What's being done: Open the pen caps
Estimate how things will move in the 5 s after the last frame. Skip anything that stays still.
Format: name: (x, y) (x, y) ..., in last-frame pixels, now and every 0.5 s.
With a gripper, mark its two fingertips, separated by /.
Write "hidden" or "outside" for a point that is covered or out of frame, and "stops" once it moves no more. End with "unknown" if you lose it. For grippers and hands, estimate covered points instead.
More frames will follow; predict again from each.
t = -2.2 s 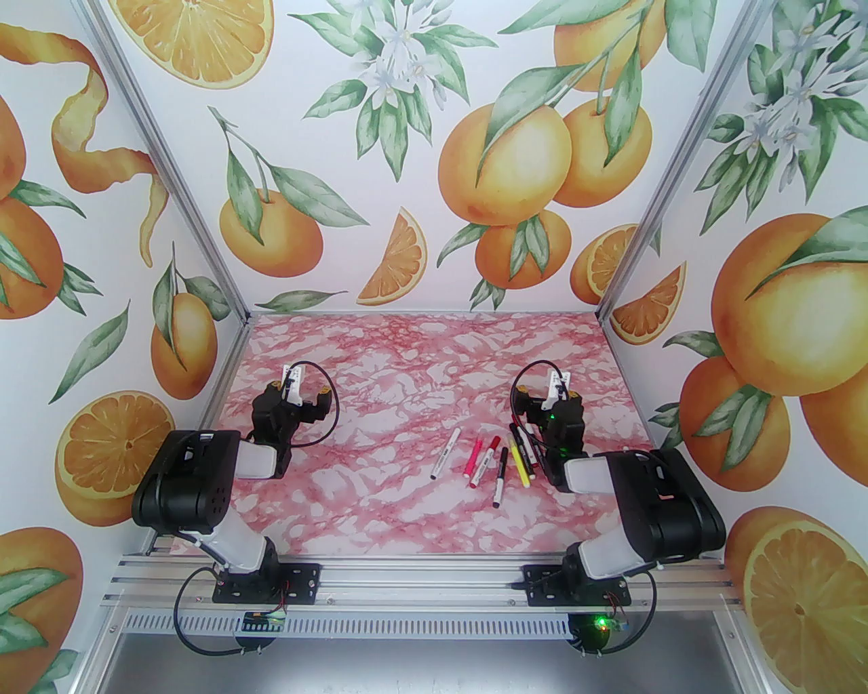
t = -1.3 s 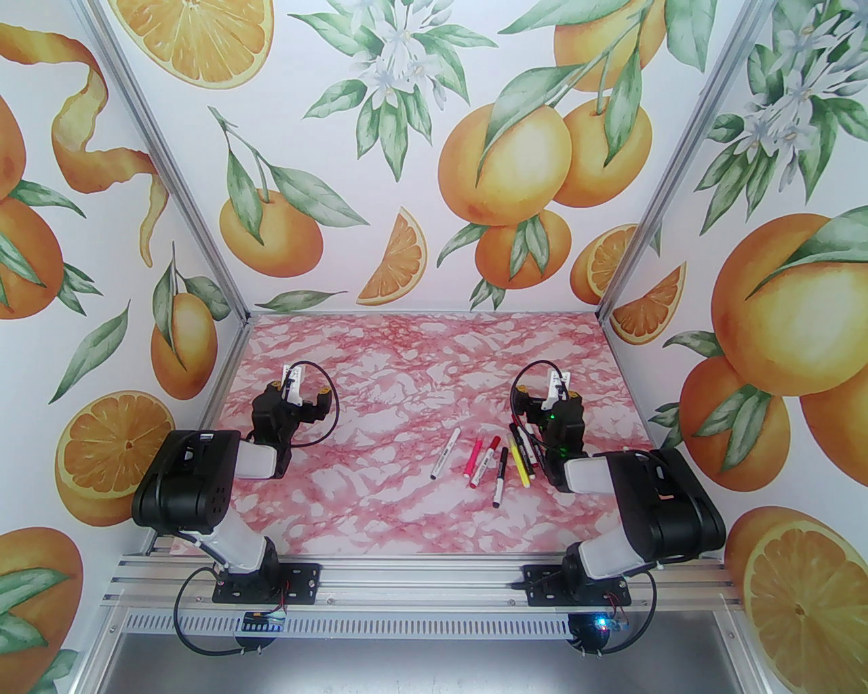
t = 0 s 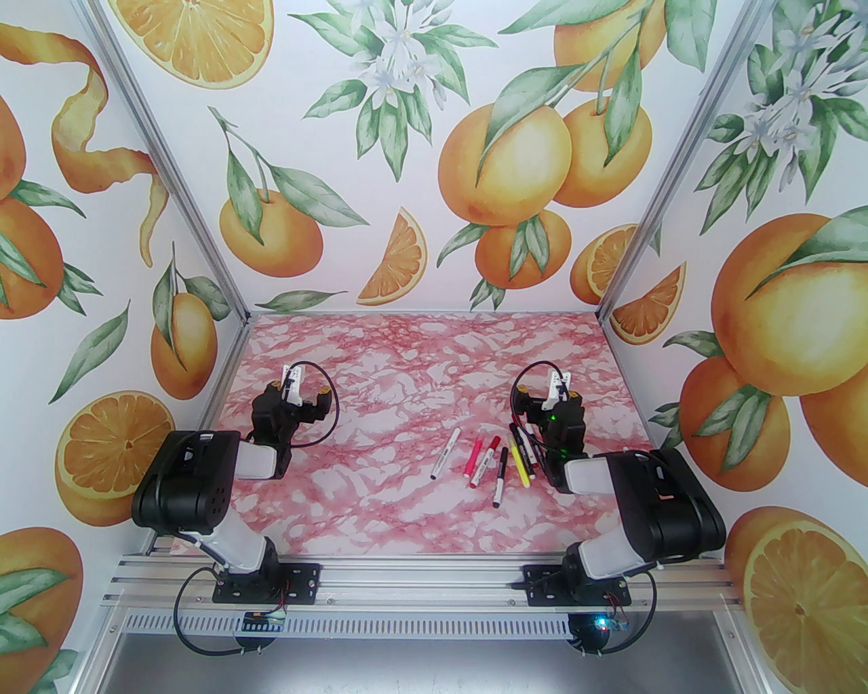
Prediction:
left gripper: (273, 385)/(327, 392) (273, 370)/(331, 377) (363, 398)/(406, 411) (423, 437)/(452, 450) (435, 449)/(461, 461) (434, 448)/(458, 458) (432, 446)/(455, 457) (433, 447)/(456, 458) (435, 451)/(455, 459) (438, 448)/(449, 454) (435, 440)/(446, 445)
right gripper: (519, 388)/(575, 393) (525, 380)/(587, 388) (531, 399)/(581, 410) (525, 427)/(563, 439) (519, 435)/(556, 446) (518, 435)/(555, 446) (518, 435)/(555, 446) (518, 435)/(555, 446) (518, 435)/(555, 446) (516, 435)/(552, 446) (509, 432)/(544, 444)

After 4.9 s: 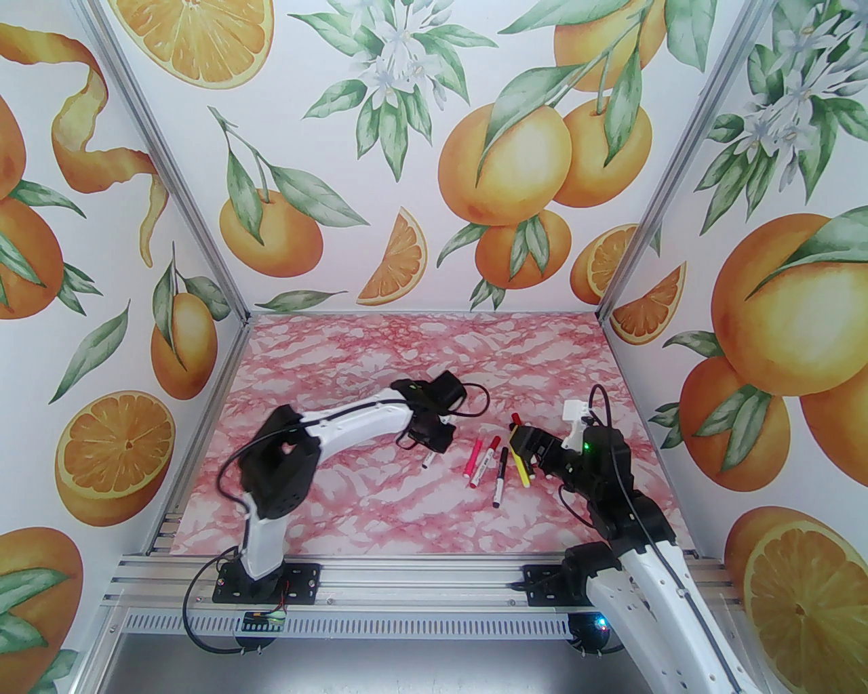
white marker: (438, 441) (444, 445) (449, 450) (454, 452) stops
white marker cap: (449, 419) (456, 422) (462, 426) (465, 428) hidden hidden hidden hidden hidden hidden hidden
left gripper: (434, 439)/(445, 445) (439, 443)/(449, 449) (444, 446)/(453, 452) (449, 448)/(457, 455) (453, 451)/(461, 458) (452, 451)/(463, 460) (450, 448)/(464, 462) (447, 444)/(464, 463) (445, 443)/(465, 465) (447, 446)/(464, 465) (450, 452)/(461, 462)
right gripper: (513, 434)/(548, 445) (495, 425)/(526, 440) (477, 417)/(505, 436) (465, 414)/(486, 435) (463, 419)/(475, 433) (465, 423)/(474, 432) (466, 419)/(475, 430) (466, 414)/(477, 427) (467, 411)/(479, 426) (468, 414)/(479, 428) (471, 419)/(480, 429)

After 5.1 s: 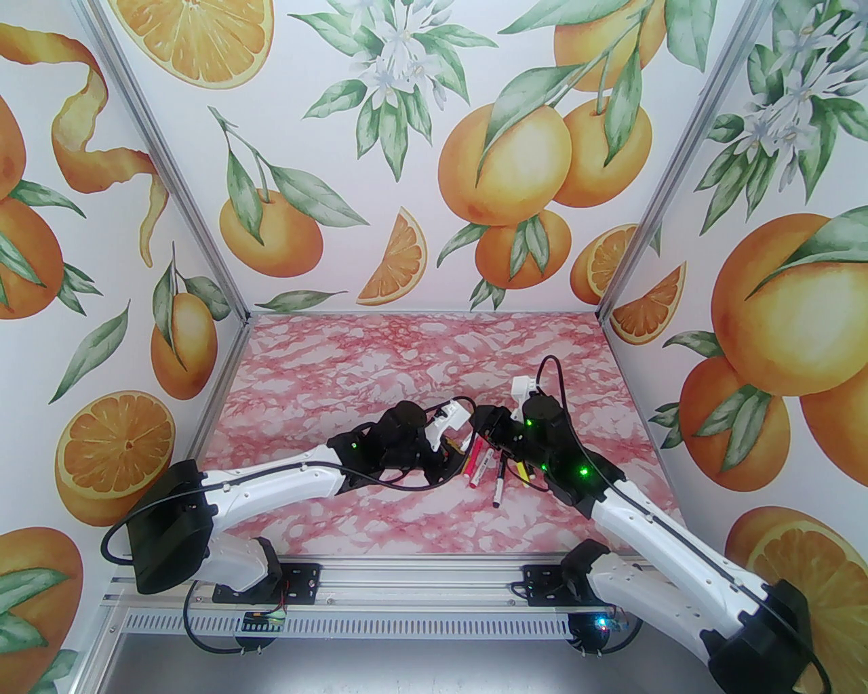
white marker: (457, 453) (456, 454) (435, 449) (395, 442) (335, 431) (335, 438) stops
white marker cap: hidden hidden hidden (481, 430) hidden hidden hidden hidden hidden hidden (448, 424)
left gripper: (450, 453)/(460, 461) (449, 454)/(459, 462) (429, 450)/(439, 459) (390, 445)/(401, 453) (330, 439)/(342, 442) (330, 442)/(342, 443) (332, 441)/(344, 442) (331, 442)/(346, 443) (332, 435)/(357, 437) (335, 422)/(374, 424) (342, 423)/(388, 438)
right gripper: (472, 420)/(480, 430) (474, 420)/(482, 430) (478, 415)/(487, 427) (474, 420)/(483, 432) (458, 443)/(467, 451) (449, 451)/(457, 458) (448, 451)/(456, 458) (445, 450)/(453, 457) (440, 441)/(449, 446) (435, 427)/(445, 430) (439, 415)/(449, 416)

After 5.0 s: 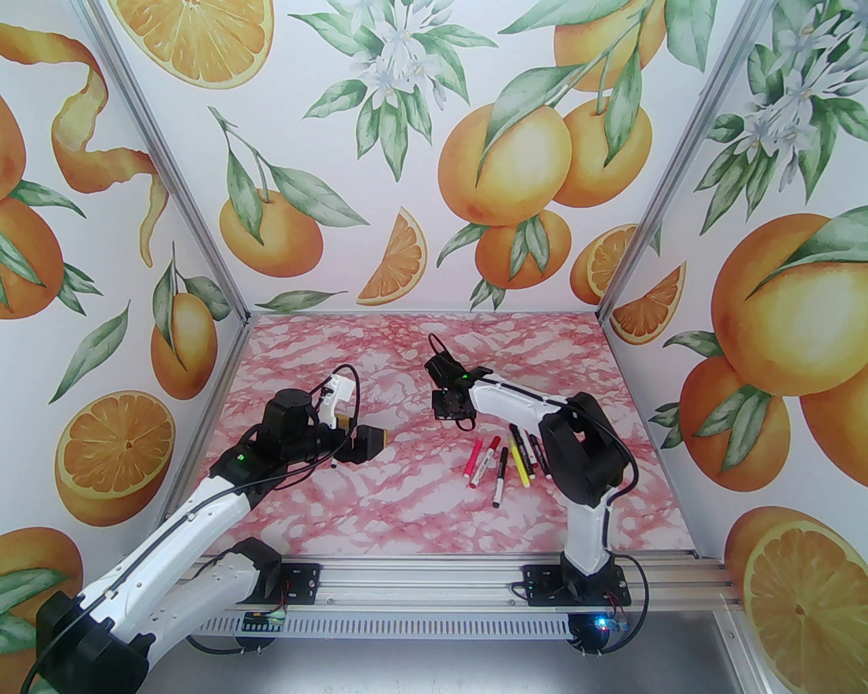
white marker cap: (448, 424) (448, 422) (450, 426) (454, 431) (448, 456) (441, 480) hidden (415, 530) hidden hidden hidden
left gripper: (342, 423)/(388, 438) (341, 425)/(387, 440) (341, 425)/(387, 440) (342, 424)/(388, 439) (341, 425)/(387, 440) (335, 426)/(381, 439) (315, 429)/(362, 435) (314, 430)/(361, 437) (310, 431)/(358, 438) (309, 432)/(357, 439) (298, 424)/(347, 428)
right gripper: (439, 415)/(449, 416) (438, 414)/(449, 415) (440, 418)/(451, 419) (442, 423)/(453, 425) (435, 442)/(446, 445) (426, 470)/(436, 474) (419, 513)/(429, 519) (411, 530)/(421, 536) (395, 564)/(405, 572) (390, 555)/(400, 564) (379, 544)/(388, 551)

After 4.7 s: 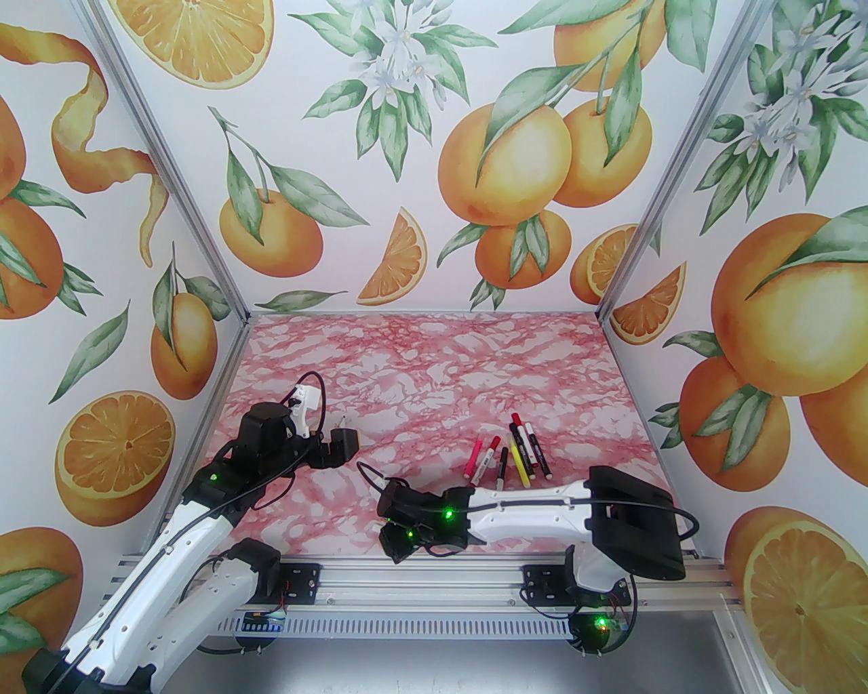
left gripper: (309, 432)/(357, 439) (290, 419)/(340, 420) (265, 405)/(316, 401) (249, 402)/(299, 394) (247, 401)/(297, 393) (251, 399)/(301, 393) (269, 401)/(319, 401) (313, 422)/(361, 432) (339, 435)/(384, 452) (352, 435)/(395, 453) (394, 443)/(429, 463)
right gripper: (388, 549)/(397, 557) (373, 541)/(382, 548) (368, 543)/(378, 551) (367, 552)/(378, 562) (364, 554)/(380, 566) (368, 542)/(388, 557) (399, 482)/(417, 497) (432, 435)/(456, 439) (442, 424)/(466, 425) (446, 425)/(472, 427) (472, 435)/(504, 440)

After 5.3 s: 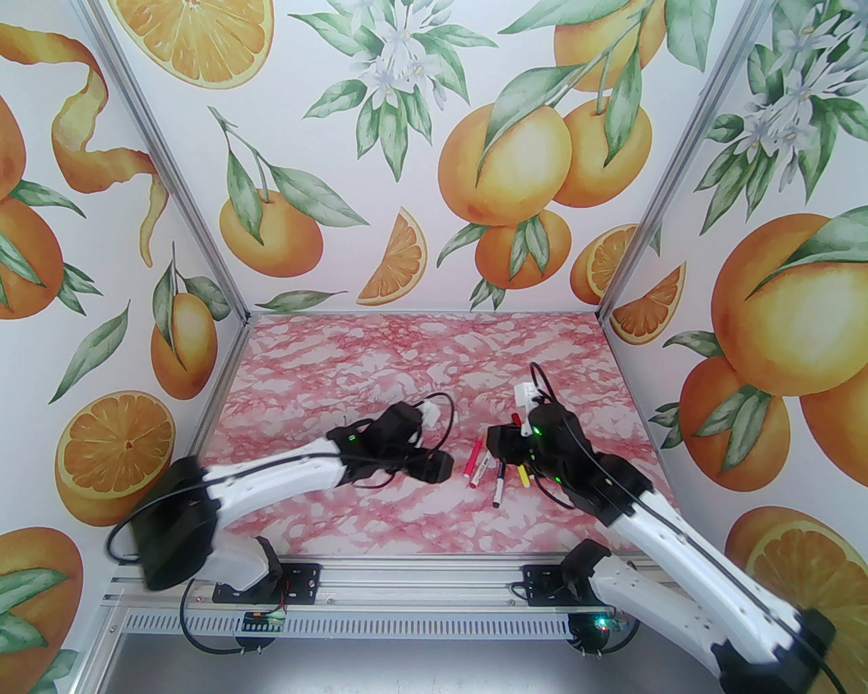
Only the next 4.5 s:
pink highlighter: (473, 457) (473, 457) (473, 457) (462, 451) (452, 451) (444, 454) (449, 457) (450, 458) (452, 462) (456, 466)
left gripper: (420, 447)/(450, 469) (460, 446)/(483, 461) (461, 451)/(481, 465) (456, 449)/(469, 461) (446, 450)/(457, 457) (438, 453)/(448, 460) (440, 456)/(450, 463) (442, 458)/(452, 465) (444, 462)/(453, 469) (447, 466)/(456, 474)
right gripper: (488, 441)/(523, 449) (511, 458)/(545, 473) (513, 462)/(547, 477) (511, 461)/(545, 476) (506, 459)/(540, 475) (487, 450)/(517, 470) (463, 437)/(486, 458) (454, 431)/(471, 449) stops

